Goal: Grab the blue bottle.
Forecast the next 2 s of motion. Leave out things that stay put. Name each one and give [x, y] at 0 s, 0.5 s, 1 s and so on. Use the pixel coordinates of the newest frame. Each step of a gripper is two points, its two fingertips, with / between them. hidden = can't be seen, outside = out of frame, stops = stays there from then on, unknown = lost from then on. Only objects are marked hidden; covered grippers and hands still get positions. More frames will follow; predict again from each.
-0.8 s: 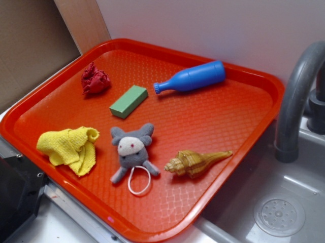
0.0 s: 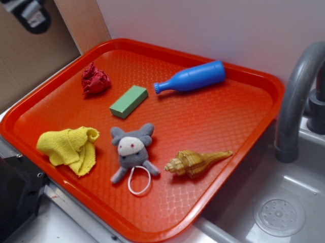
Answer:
blue plastic bottle: [194, 77] [194, 77] [194, 77] [194, 77] [190, 83]
robot's right gripper: [23, 3]/[40, 19] [92, 23]/[109, 45] [133, 52]/[153, 71] [164, 59]/[187, 76] [192, 81]/[210, 94]

